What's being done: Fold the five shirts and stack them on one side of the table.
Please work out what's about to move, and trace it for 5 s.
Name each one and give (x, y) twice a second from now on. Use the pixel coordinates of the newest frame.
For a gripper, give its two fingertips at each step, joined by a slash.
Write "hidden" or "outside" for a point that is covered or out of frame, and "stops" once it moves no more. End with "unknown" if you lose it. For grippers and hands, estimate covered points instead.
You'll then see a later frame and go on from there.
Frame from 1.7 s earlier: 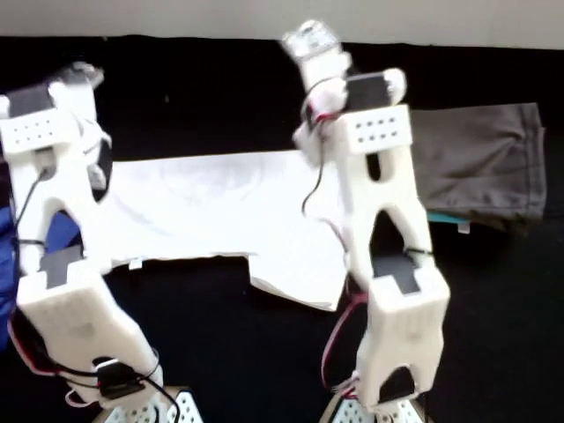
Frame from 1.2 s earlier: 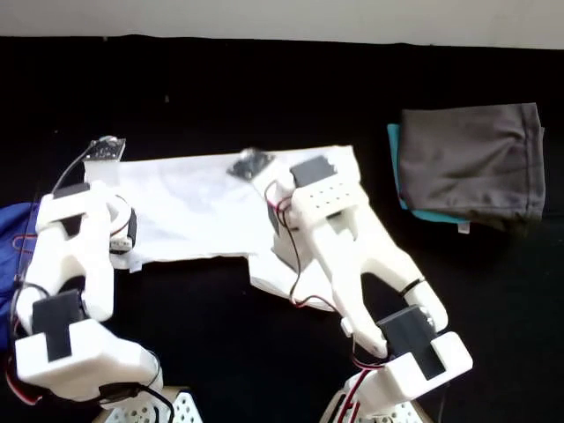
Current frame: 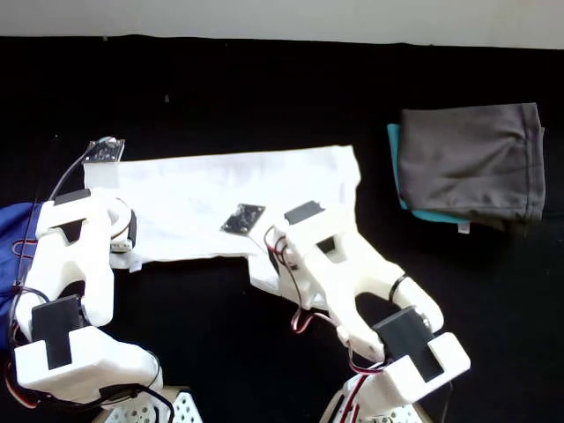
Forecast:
white shirt: (231, 215) (230, 213) (226, 208) (221, 201) (220, 200) (220, 200) (220, 200) (220, 200) (211, 202) (197, 204) (215, 203)
left gripper: (119, 227)/(107, 227) (119, 227)/(107, 227) (119, 227)/(107, 227) (119, 227)/(107, 227) (119, 227)/(107, 227) (115, 221)/(100, 223) (107, 207)/(85, 213) (113, 204)/(87, 210) (109, 196)/(89, 200) (97, 184)/(87, 186) (144, 176)/(136, 176)
right gripper: (297, 294)/(308, 288) (312, 275)/(320, 270) (311, 229)/(319, 225) (308, 179)/(316, 176) (311, 159)/(324, 156) (320, 162)/(336, 159) (332, 185)/(348, 181) (350, 210)/(367, 205) (368, 247)/(384, 243) (385, 290)/(399, 287) (390, 303)/(404, 301)

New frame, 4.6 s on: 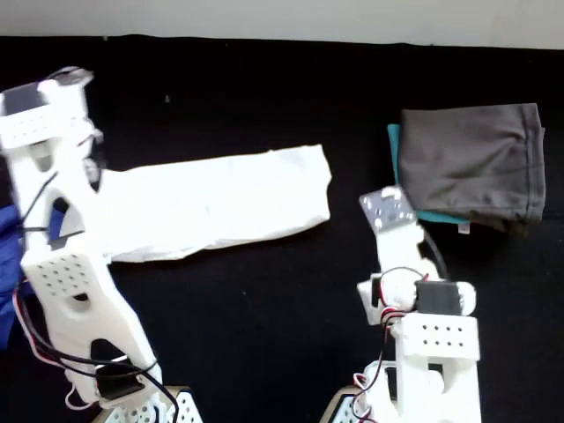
white shirt: (196, 204) (218, 202) (240, 200) (263, 198) stops
left gripper: (95, 182)/(87, 184) (152, 175)/(144, 175) (208, 167)/(201, 165) (264, 159)/(257, 156) (265, 189)/(256, 185) (313, 203)/(303, 197) (294, 196)/(284, 190) (307, 215)/(297, 209) (272, 190)/(262, 185) (167, 179)/(157, 179) (134, 224)/(123, 224)
right gripper: (387, 296)/(401, 293) (390, 305)/(404, 302) (393, 313)/(407, 311) (397, 322)/(410, 321) (397, 322)/(410, 321) (397, 322)/(410, 321) (397, 322)/(410, 321) (397, 322)/(410, 321) (396, 311)/(410, 310) (384, 248)/(402, 246) (318, 187)/(345, 183)

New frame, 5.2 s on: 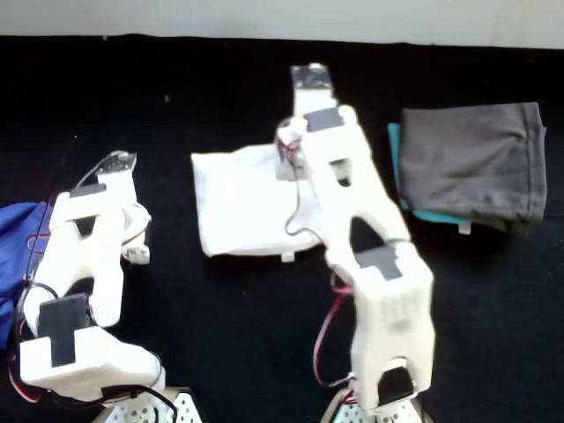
white shirt: (263, 198) (273, 195) (284, 191) (316, 184) (381, 173) (437, 164) (456, 164) (464, 165) stops
left gripper: (132, 241)/(122, 241) (133, 241)/(122, 241) (133, 241)/(122, 241) (133, 241)/(123, 241) (133, 241)/(123, 241) (133, 241)/(123, 241) (133, 241)/(123, 241) (133, 237)/(122, 237) (71, 229)/(59, 234) outside outside
right gripper: (290, 170)/(320, 166) (306, 164)/(327, 161) (321, 157)/(334, 156) (356, 148)/(364, 148) (419, 135)/(426, 136) (475, 125)/(483, 127) (507, 127)/(514, 130) (520, 127)/(536, 131) (507, 118)/(529, 124) (471, 132)/(492, 135) (425, 164)/(446, 162)

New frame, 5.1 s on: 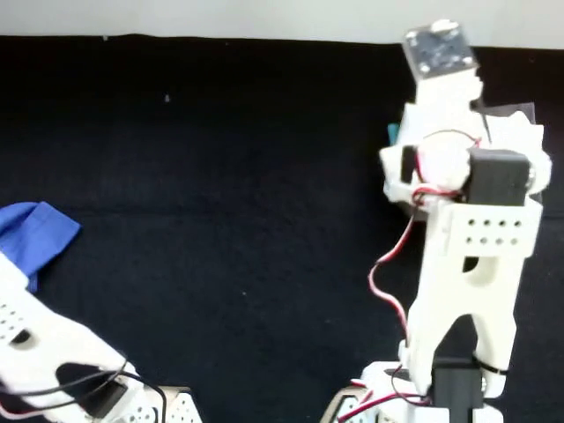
blue shirt with white print: (18, 256) (30, 247) (61, 241) (167, 247) (175, 243) (181, 240) (178, 239) (168, 243) (177, 238) (186, 234) (190, 229)
left gripper: outside outside (41, 221)/(37, 224) (228, 244)/(221, 240) (160, 278)/(142, 278) (108, 299)/(82, 303) (101, 272)/(76, 274) (53, 258)/(20, 267) (75, 271)/(43, 277) (96, 284)/(67, 288) (95, 271)/(78, 274)
right gripper: (416, 170)/(437, 167) (404, 175)/(425, 172) (394, 180)/(415, 175) (394, 180)/(415, 175) (381, 181)/(402, 176) (349, 186)/(370, 179) (251, 210)/(272, 197) (205, 234)/(226, 216) (224, 212)/(244, 198) (243, 191)/(262, 179) (238, 216)/(256, 202)

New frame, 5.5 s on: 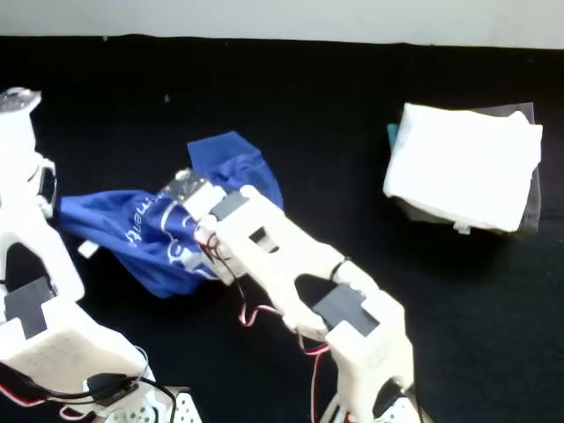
blue shirt with white print: (187, 220) (218, 176) (248, 148) (263, 161) (248, 176) (248, 177) (247, 178) (249, 171) (252, 164) (256, 141) (269, 189)
left gripper: (58, 210)/(51, 212) (85, 162)/(78, 165) (97, 123)/(89, 125) (119, 151)/(110, 154) (82, 174)/(74, 177) (80, 174)/(72, 177) (78, 174)/(70, 177) (93, 170)/(85, 173) (109, 166)/(101, 168) (50, 108)/(41, 110) (14, 122)/(4, 125)
right gripper: (224, 267)/(233, 259) (282, 169)/(291, 165) (332, 92)/(342, 89) (320, 101)/(331, 97) (292, 153)/(307, 147) (287, 202)/(303, 196) (283, 252)/(298, 245) (336, 187)/(348, 183) (389, 123)/(398, 121) (476, 67)/(488, 67) (543, 135)/(555, 137)

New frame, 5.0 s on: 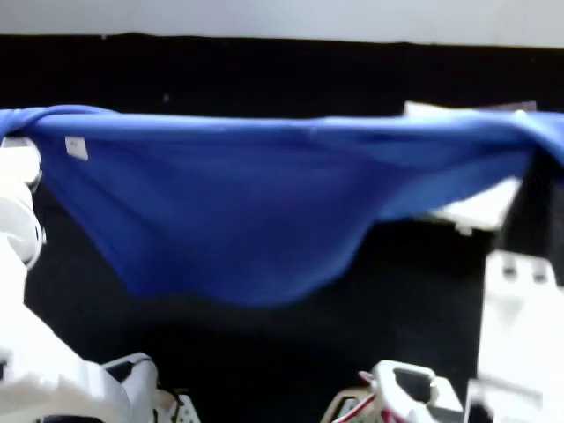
blue shirt with white print: (269, 189) (282, 251) (256, 210) (241, 193) (246, 211) (250, 230) (249, 245) (248, 249) (249, 249) (250, 249) (243, 241)
left gripper: (14, 122)/(4, 125) (5, 152)/(0, 157) (46, 111)/(39, 114) (77, 106)/(69, 108) (92, 158)/(85, 159) (108, 210)/(101, 210) (103, 254)/(96, 254) (104, 275)/(95, 275) (119, 240)/(107, 239) (137, 193)/(123, 191) (104, 185)/(94, 186)
right gripper: (543, 135)/(555, 137) (555, 181)/(562, 184) (457, 90)/(467, 91) (394, 63)/(404, 62) (384, 129)/(393, 127) (373, 195)/(382, 193) (373, 292)/(382, 289) (373, 334)/(383, 331) (357, 276)/(371, 273) (338, 197)/(356, 193) (340, 177)/(351, 175)

